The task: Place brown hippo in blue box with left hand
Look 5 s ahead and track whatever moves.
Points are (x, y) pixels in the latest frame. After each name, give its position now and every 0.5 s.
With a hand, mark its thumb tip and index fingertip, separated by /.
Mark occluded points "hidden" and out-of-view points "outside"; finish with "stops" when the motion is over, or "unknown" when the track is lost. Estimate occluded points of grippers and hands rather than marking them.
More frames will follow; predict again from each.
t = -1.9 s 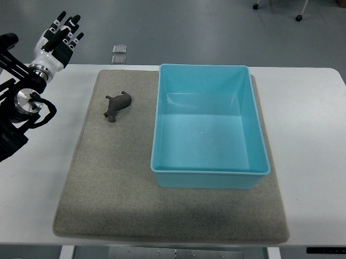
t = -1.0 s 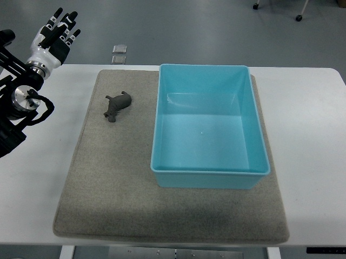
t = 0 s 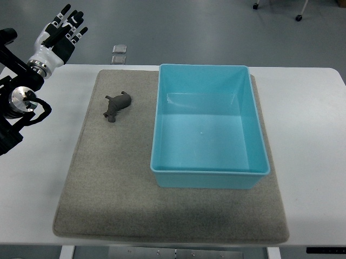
left robot hand: (82, 13)/(69, 5) (101, 25)/(88, 7) (110, 49)/(102, 22) (111, 73)/(106, 42) (111, 96)/(110, 63) (113, 107)/(114, 74) (116, 108)/(119, 78) (119, 110)/(122, 81) (119, 110)/(123, 86) (117, 108)/(123, 91) (117, 108)/(123, 93)

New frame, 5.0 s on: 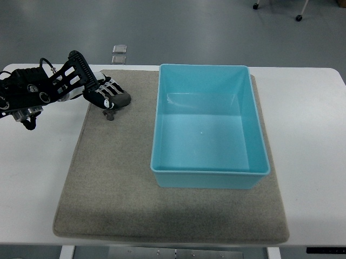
brown toy hippo: (117, 104) (117, 103) (127, 82) (157, 65) (214, 78) (213, 123) (216, 126) (213, 129) stops
left robot hand: (117, 108)/(123, 93) (116, 108)/(121, 94) (124, 87)/(132, 73) (152, 69)/(162, 54) (207, 80)/(222, 67) (208, 125)/(222, 114) (210, 129)/(223, 117) (214, 115)/(226, 80) (219, 44)/(218, 0) outside (109, 0)/(98, 0)

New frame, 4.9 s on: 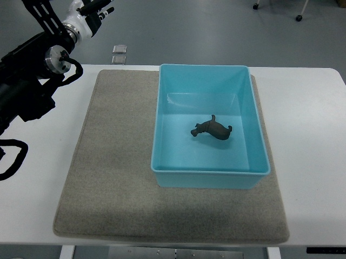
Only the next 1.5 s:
left robot hand: (112, 0)/(101, 0) (97, 0)/(86, 2) (87, 2)/(77, 5) (81, 3)/(73, 7)

